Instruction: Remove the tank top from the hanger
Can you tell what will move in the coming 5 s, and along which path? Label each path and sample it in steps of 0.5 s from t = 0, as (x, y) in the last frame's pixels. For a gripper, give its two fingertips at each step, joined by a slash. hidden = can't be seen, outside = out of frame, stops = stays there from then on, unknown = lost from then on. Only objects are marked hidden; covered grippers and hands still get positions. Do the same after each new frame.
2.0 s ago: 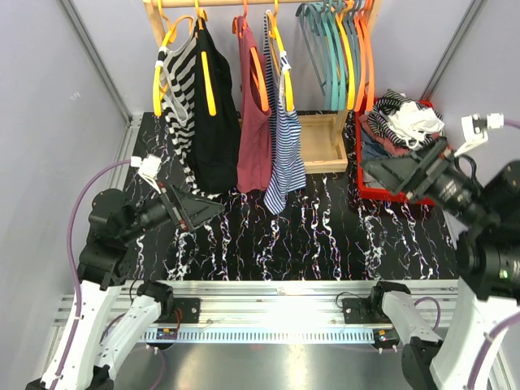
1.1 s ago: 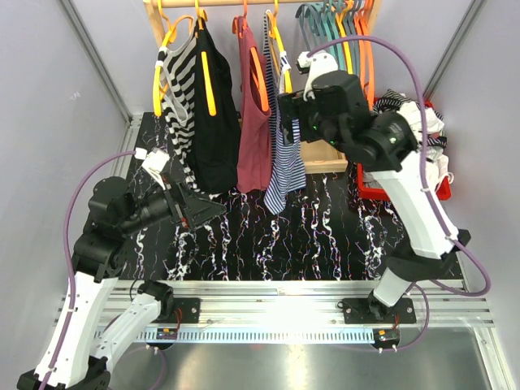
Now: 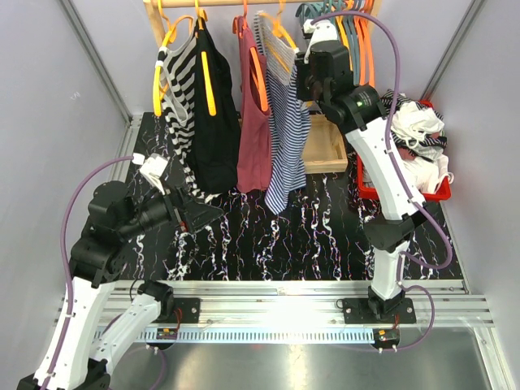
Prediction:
blue and white striped tank top: (284, 119) (288, 115) (289, 111) (316, 141) (339, 203) (336, 225) (333, 237) stops
yellow plastic hanger: (285, 49) (291, 47) (297, 47) (329, 91) (352, 164) (345, 189) (339, 202) (337, 206) (339, 208) (338, 206) (337, 211)
robot's left gripper: (205, 202)/(222, 210) (203, 201)/(221, 208) (203, 198)/(222, 204) (208, 187)/(226, 193) (247, 177)/(263, 190) (270, 181)/(295, 191) (276, 182)/(293, 186) (283, 189)/(294, 193) (290, 191)/(290, 191) (285, 186)/(285, 186) (283, 193)/(289, 194)
robot's right gripper: (297, 83)/(304, 82) (291, 83)/(295, 82) (302, 74)/(307, 73) (352, 128)/(356, 127) (381, 213)/(385, 212) (363, 233)/(367, 233) (358, 234)/(361, 234) (356, 235)/(360, 235) (360, 237)/(363, 237) (361, 231)/(365, 231) (364, 234)/(368, 234)

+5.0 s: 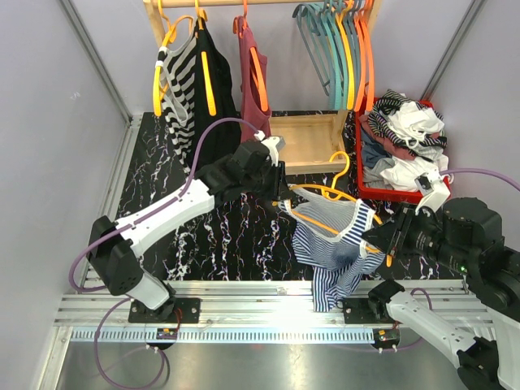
blue and white striped tank top: (333, 241) (334, 243) (330, 243) (325, 244) (328, 249) (292, 260) (268, 266) stops
yellow plastic hanger: (337, 210) (338, 213) (341, 211) (341, 212) (337, 212) (283, 242) (271, 245) (271, 247) (273, 249) (276, 255) (279, 257)
robot's left gripper: (283, 193)/(289, 194) (278, 194)/(290, 196) (272, 193)/(272, 193) (272, 224)/(278, 226) (244, 221)/(264, 233) (213, 255)/(226, 273) (223, 282)/(222, 292) (219, 279)/(221, 289) (219, 275)/(221, 289) (225, 285)/(222, 294) (224, 281)/(219, 299)
robot's right gripper: (364, 234)/(368, 234) (366, 236)/(369, 236) (370, 235)/(373, 235) (378, 240)/(381, 240) (369, 236)/(372, 236) (328, 255)/(330, 254) (320, 251)/(320, 251) (322, 239)/(323, 239) (326, 243)/(326, 242) (329, 249)/(330, 249) (332, 250)/(333, 250)

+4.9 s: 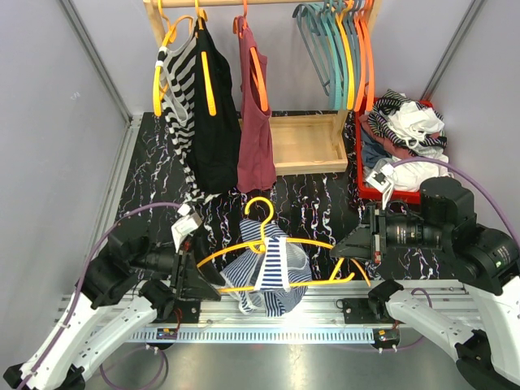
blue and white striped tank top: (268, 267) (270, 268) (271, 268) (271, 260) (278, 243) (290, 239) (311, 255) (321, 256) stops
yellow plastic hanger: (278, 256) (282, 260) (276, 256) (256, 215) (260, 200) (257, 209) (245, 233) (259, 249) (273, 241) (288, 232) (306, 165)
robot's left gripper: (225, 283)/(221, 296) (222, 290)/(219, 297) (221, 288)/(221, 290) (226, 247)/(228, 248) (238, 224)/(239, 225) (227, 240)/(229, 241) (210, 268)/(211, 268) (213, 287)/(213, 289) (214, 294)/(214, 296) (201, 263)/(219, 273) (163, 250)/(192, 250)
robot's right gripper: (331, 249)/(332, 249) (338, 253)/(339, 253) (336, 245)/(356, 238) (329, 225)/(356, 226) (280, 234)/(304, 228) (331, 221)/(331, 221) (334, 237)/(355, 244) (340, 245)/(361, 241) (328, 263)/(331, 260) (337, 251)/(339, 250) (345, 178)/(350, 176)

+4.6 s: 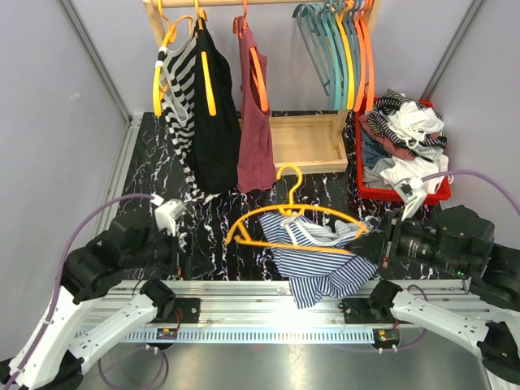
blue and white striped tank top: (321, 256) (321, 256) (321, 256) (321, 256) (321, 256) (321, 256) (319, 256) (316, 235) (418, 149) (406, 137) (405, 130)
yellow plastic hanger: (301, 222) (307, 156) (313, 90) (315, 45) (312, 51) stops
robot's left gripper: (191, 259)/(214, 266) (162, 249)/(192, 249) (165, 249)/(194, 247) (167, 247)/(195, 245) (170, 247)/(197, 245) (178, 241)/(204, 240) (180, 240)/(206, 239) (178, 242)/(204, 242) (185, 240)/(210, 240) (187, 239)/(211, 239) (191, 241)/(214, 241)
robot's right gripper: (344, 245)/(347, 243) (341, 165)/(346, 163) (311, 94)/(316, 93) (320, 73)/(325, 73) (305, 103)/(334, 103) (310, 245)/(340, 246) (323, 266)/(349, 280) (335, 241)/(335, 241) (437, 126)/(437, 126) (398, 137)/(398, 137) (390, 116)/(407, 136)

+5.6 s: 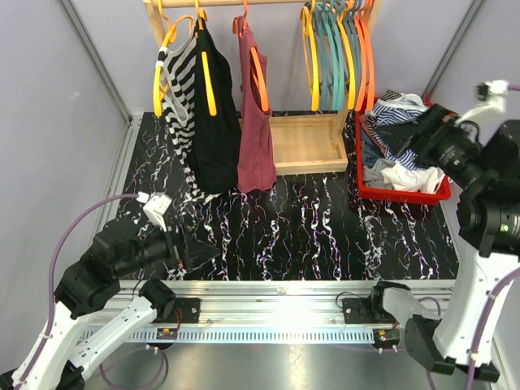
maroon tank top: (255, 118) (255, 118) (255, 118) (255, 115) (256, 106) (261, 98) (287, 149) (313, 204) (320, 223) (312, 240) (299, 262)
orange plastic hanger: (253, 54) (253, 54) (253, 54) (252, 51) (253, 43) (262, 41) (290, 100) (319, 161) (320, 183) (308, 200) (294, 222)
robot's left gripper: (200, 244)/(218, 250) (202, 243)/(220, 250) (197, 243)/(214, 251) (195, 243)/(213, 248) (193, 243)/(211, 248) (192, 242)/(210, 247) (194, 202)/(217, 210) (245, 157)/(268, 167) (274, 170)/(299, 183) (230, 194)/(246, 212) (235, 253)/(235, 255)
robot's right gripper: (378, 127)/(401, 134) (277, 134)/(302, 124) (249, 93)/(282, 83) (258, 91)/(262, 90) (266, 85)/(268, 85) (272, 87)/(274, 86) (311, 112)/(314, 112) (350, 216)/(352, 216) (348, 230)/(350, 230) (343, 255)/(344, 254) (343, 270)/(344, 269)

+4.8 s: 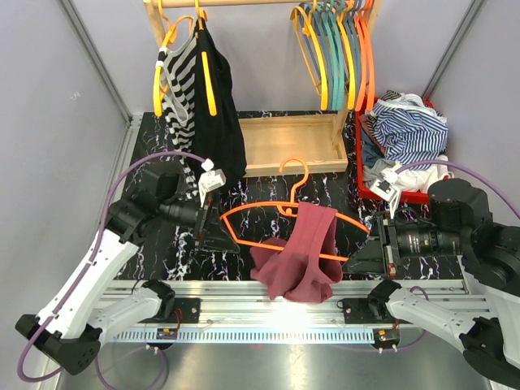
maroon tank top: (301, 260) (297, 266) (289, 262) (291, 262) (290, 273) (303, 263) (301, 266) (321, 233) (396, 144) (419, 115) (412, 120)
orange plastic hanger: (295, 220) (293, 225) (259, 193) (252, 178) (233, 164) (211, 159) (209, 161) (211, 162) (223, 171) (233, 183) (241, 197)
robot's left gripper: (239, 239)/(240, 248) (235, 253)/(235, 255) (226, 225)/(227, 226) (227, 212)/(229, 213) (212, 207)/(214, 208) (189, 209)/(192, 209) (190, 212)/(192, 212) (191, 212)/(193, 213) (201, 217)/(203, 218) (208, 226)/(210, 226) (208, 229)/(210, 229)
robot's right gripper: (342, 266)/(343, 265) (337, 266)/(350, 255) (337, 230)/(365, 232) (289, 248)/(315, 248) (292, 256)/(292, 256) (322, 234)/(322, 234) (307, 282)/(336, 287) (323, 243)/(324, 244) (415, 125)/(416, 126) (385, 127)/(389, 132) (411, 90)/(431, 112)

